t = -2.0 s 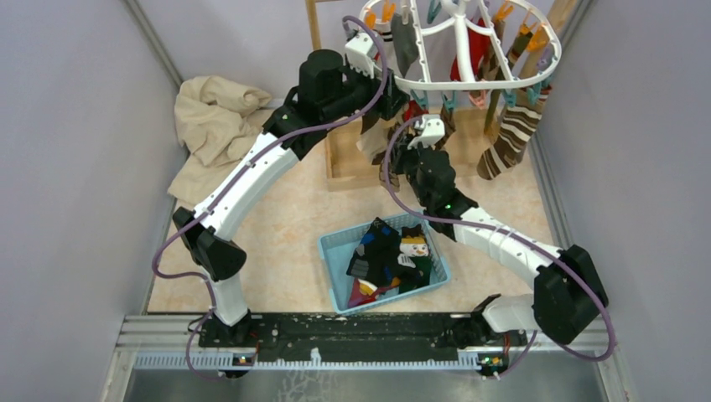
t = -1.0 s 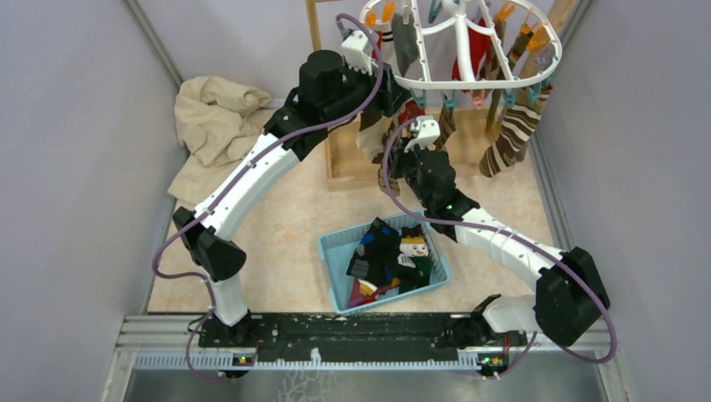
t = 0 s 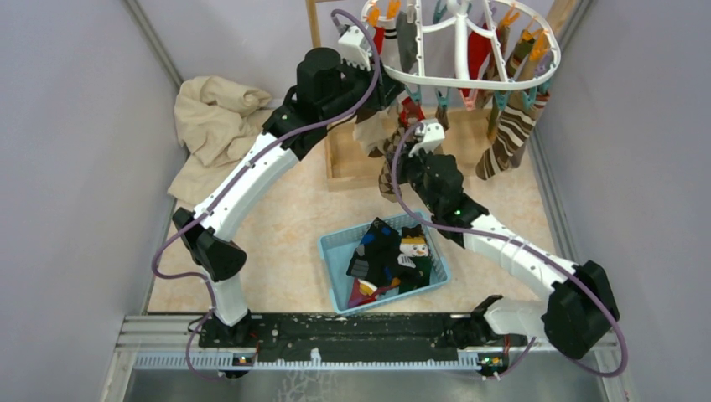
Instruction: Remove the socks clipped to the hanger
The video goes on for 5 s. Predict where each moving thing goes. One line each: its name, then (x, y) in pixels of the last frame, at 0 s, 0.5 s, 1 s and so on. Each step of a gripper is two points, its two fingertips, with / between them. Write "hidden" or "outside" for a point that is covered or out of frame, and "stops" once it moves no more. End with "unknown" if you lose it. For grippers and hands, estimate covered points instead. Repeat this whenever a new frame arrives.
brown checkered sock: (392, 164) (399, 185) (399, 213) (396, 230) (388, 238) (381, 236) stops
beige sock with red cuff: (409, 126) (410, 127) (411, 130) (428, 140) (436, 140) (437, 142) (430, 136) stops
brown and tan striped sock: (441, 133) (439, 135) (445, 139) (458, 141) (460, 146) (468, 150) (451, 141) (460, 143) (458, 145) (456, 146) (454, 148)
robot's left gripper: (395, 83)/(402, 85) (396, 83)/(403, 85) (409, 92)/(416, 94) (418, 100)/(425, 103) (433, 104)/(438, 107) (424, 122)/(440, 131) (403, 126)/(421, 140) (403, 122)/(419, 134) (413, 118)/(431, 126) (408, 115)/(427, 122) (401, 111)/(421, 119)
robot's right gripper: (387, 152)/(387, 152) (390, 174)/(390, 174) (390, 208)/(390, 208) (387, 225)/(387, 225) (381, 245)/(381, 245) (381, 247)/(397, 241) (394, 222)/(416, 217) (425, 205)/(427, 205) (428, 177)/(450, 178) (434, 148)/(451, 149) (427, 142)/(445, 142)

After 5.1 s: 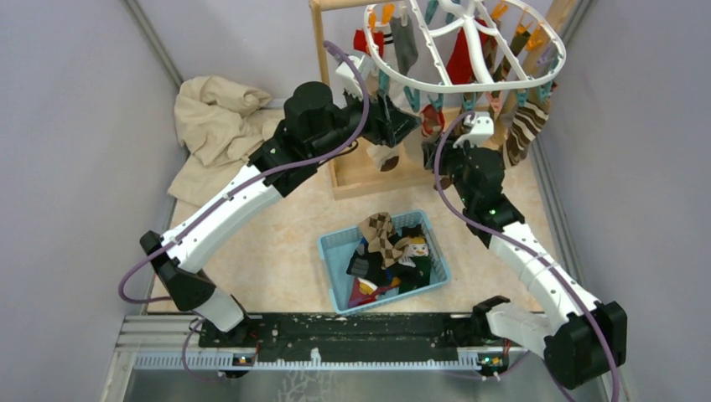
robot's left gripper: (401, 111)/(420, 120) (402, 112)/(421, 121) (402, 113)/(421, 121) (409, 119)/(427, 127) (425, 120)/(443, 127) (420, 111)/(440, 117) (420, 106)/(441, 111) (426, 108)/(447, 112) (425, 102)/(445, 104) (420, 100)/(441, 101) (405, 105)/(428, 108)
robot's right gripper: (425, 142)/(439, 142) (429, 137)/(429, 137) (422, 145)/(441, 144) (425, 145)/(427, 145) (426, 143)/(426, 143) (413, 154)/(413, 154) (421, 158)/(422, 158) (423, 159)/(423, 159) (421, 161)/(421, 161) (420, 161)/(420, 161) (410, 163)/(425, 159)

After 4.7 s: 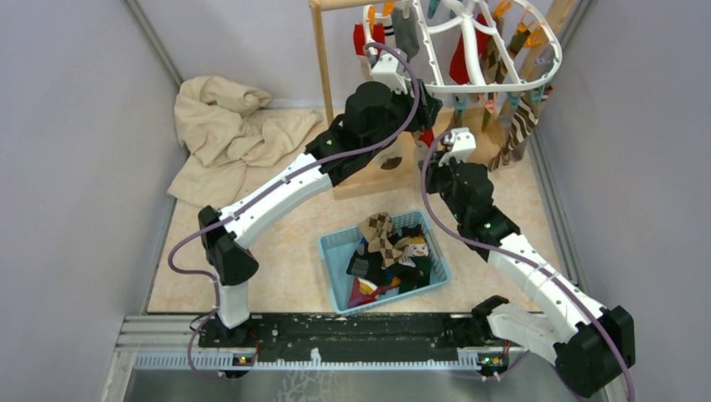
beige sock with red cuff: (425, 143) (428, 133) (425, 136) (422, 139) (426, 138) (432, 133) (432, 124) (421, 126) (408, 123) stops
brown and tan striped sock: (453, 145) (454, 150) (455, 151) (456, 152) (457, 150) (457, 150) (457, 150) (448, 143) (441, 137) (435, 131) (430, 129)
robot's left gripper: (419, 102)/(440, 103) (398, 101)/(422, 104) (402, 103)/(419, 106) (406, 107)/(421, 110) (434, 111)/(442, 112) (438, 102)/(446, 103) (430, 92)/(439, 93) (423, 90)/(432, 91) (410, 83)/(420, 84) stops
robot's right gripper: (421, 161)/(421, 161) (415, 148)/(424, 146) (438, 123)/(443, 123) (442, 130)/(456, 128) (454, 136)/(463, 135) (450, 145)/(459, 144) (442, 147)/(453, 146) (422, 145)/(439, 143) (419, 133)/(436, 131) (410, 128)/(425, 125) (401, 125)/(411, 121)

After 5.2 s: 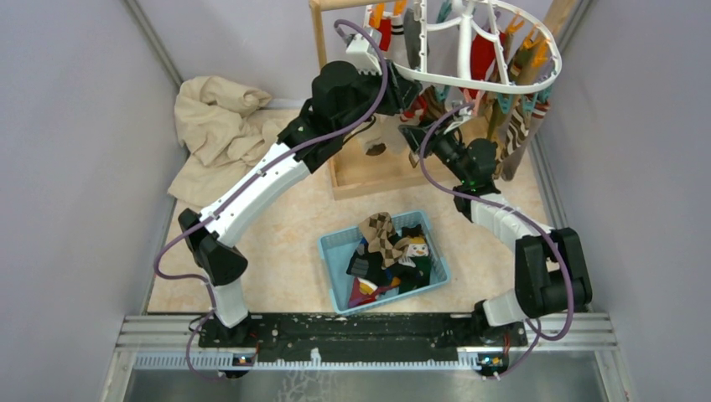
beige sock with red cuff: (403, 127) (403, 131) (396, 138) (398, 139) (400, 139) (402, 139) (406, 140) (410, 142) (418, 153) (416, 185) (410, 210)
brown and tan striped sock: (428, 130) (432, 139) (438, 139) (438, 139) (438, 139) (438, 139) (437, 138) (437, 137) (439, 136) (433, 137) (442, 140)
robot's left gripper: (410, 84)/(419, 85) (406, 86)/(422, 87) (409, 93)/(426, 93) (407, 89)/(424, 90) (411, 87)/(428, 88) (410, 85)/(422, 86) (413, 84)/(421, 84) (415, 84)/(423, 84) (416, 84)/(423, 84) (416, 86)/(423, 86) (404, 105)/(427, 108)
robot's right gripper: (401, 125)/(406, 123) (401, 133)/(401, 133) (388, 146)/(388, 146) (395, 145)/(395, 145) (397, 143)/(397, 143) (397, 143)/(397, 143) (398, 143)/(398, 143) (405, 152)/(405, 152) (412, 167)/(412, 167) (409, 195)/(409, 195) (402, 216)/(403, 215)

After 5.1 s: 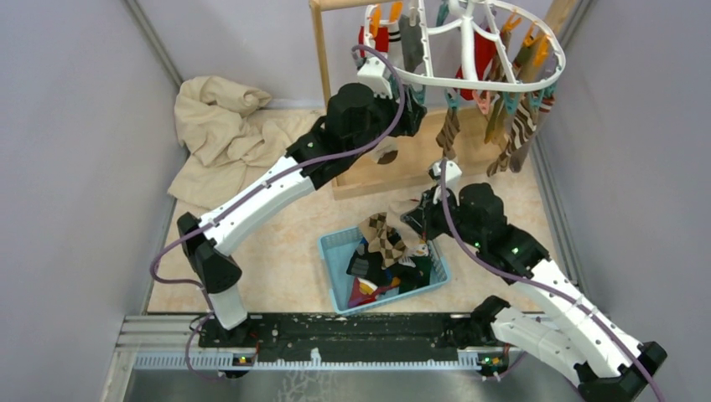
beige sock with red cuff: (409, 215) (402, 232) (382, 239) (362, 251) (350, 259) (352, 260) (342, 251) (338, 234) (344, 234) stops
light blue plastic basket: (384, 262) (384, 262) (384, 262) (384, 262) (384, 262) (384, 262) (382, 260) (375, 247) stops
robot's left gripper: (401, 106)/(425, 109) (385, 115)/(410, 121) (372, 128)/(396, 135) (365, 134)/(390, 141) (357, 131)/(382, 138) (356, 131)/(382, 137) (353, 132)/(379, 138) (341, 132)/(367, 139) (337, 137)/(368, 144) (305, 149)/(338, 155) (299, 154)/(331, 158)
robot's right gripper: (402, 216)/(403, 216) (401, 228)/(401, 228) (384, 241)/(384, 241) (362, 283)/(362, 282) (362, 274)/(370, 267) (369, 266)/(378, 260) (357, 261)/(367, 255) (353, 244)/(363, 239) (368, 244)/(396, 230) (396, 232)/(427, 220) (393, 221)/(426, 211)

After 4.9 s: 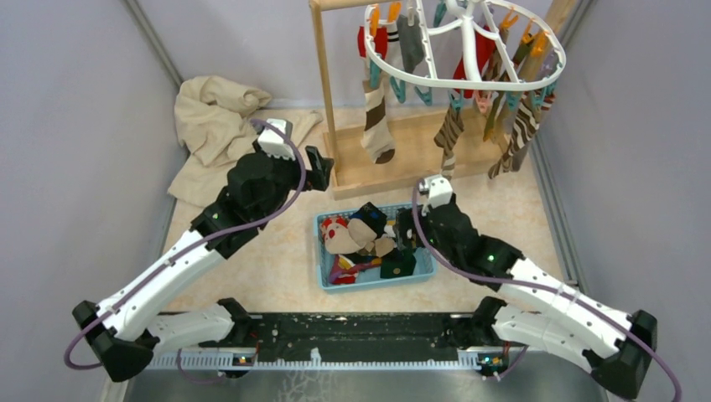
robot's left gripper: (298, 155)/(330, 159) (278, 164)/(308, 162) (251, 176)/(281, 176) (249, 181)/(278, 184) (250, 186)/(278, 189) stops
robot's right gripper: (395, 225)/(427, 215) (435, 182)/(468, 186) (462, 204)/(496, 211) (471, 198)/(503, 206) (465, 196)/(498, 202) stops

